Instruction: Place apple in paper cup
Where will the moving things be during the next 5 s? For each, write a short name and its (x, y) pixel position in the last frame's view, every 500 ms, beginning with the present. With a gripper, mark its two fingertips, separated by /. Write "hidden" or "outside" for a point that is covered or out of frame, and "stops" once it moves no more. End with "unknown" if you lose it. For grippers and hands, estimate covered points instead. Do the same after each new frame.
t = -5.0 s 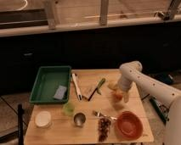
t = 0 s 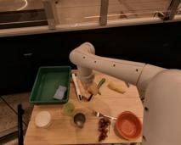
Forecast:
red apple: (91, 90) (86, 91) (81, 93) (76, 94) (71, 96) (66, 97) (61, 99) (56, 101) (50, 102) (45, 104) (40, 105)
robot's right gripper: (88, 93)/(86, 92) (80, 96)/(78, 94) (75, 97)/(73, 96) (67, 100)/(66, 99) (61, 102)/(60, 101) (54, 105)/(53, 104) (51, 107)/(48, 107) (46, 109)/(42, 109) (43, 110)/(39, 110) (41, 111)/(37, 111) (40, 112)/(34, 112)

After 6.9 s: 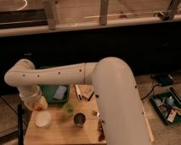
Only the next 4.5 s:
red apple: (38, 106) (37, 108) (35, 111) (34, 112) (39, 117) (42, 120) stops
robot's right gripper: (37, 112)/(36, 112) (35, 114)/(33, 114) (35, 117)/(27, 118) (43, 117)/(19, 119) (44, 117)/(18, 119) stops

